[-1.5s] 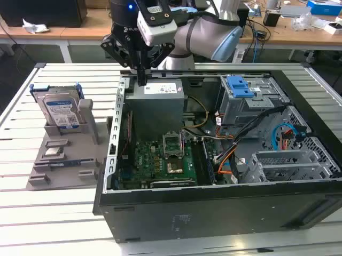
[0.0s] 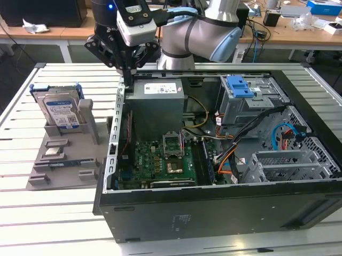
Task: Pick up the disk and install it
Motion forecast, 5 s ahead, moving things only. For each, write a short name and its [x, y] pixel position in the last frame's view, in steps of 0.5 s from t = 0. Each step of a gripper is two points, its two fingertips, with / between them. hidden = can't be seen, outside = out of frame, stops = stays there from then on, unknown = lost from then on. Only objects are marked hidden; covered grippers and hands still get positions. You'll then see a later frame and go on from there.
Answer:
gripper: [133, 84]/[133, 84] [129, 84]/[128, 84] [124, 84]/[124, 84] [120, 84]/[120, 84] [114, 84]/[114, 84] [108, 84]/[107, 84] [101, 84]/[100, 84] [95, 84]/[94, 84] [87, 84]/[87, 84] [80, 85]/[79, 85] [73, 85]/[73, 85]

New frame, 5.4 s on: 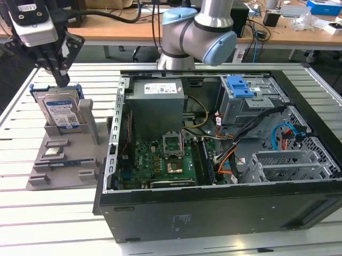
gripper: [67, 85]/[67, 85] [60, 85]/[60, 85] [53, 85]/[53, 85] [48, 85]/[47, 85] [44, 85]/[44, 85] [39, 86]/[39, 86] [33, 86]/[33, 86] [30, 85]/[30, 85] stops

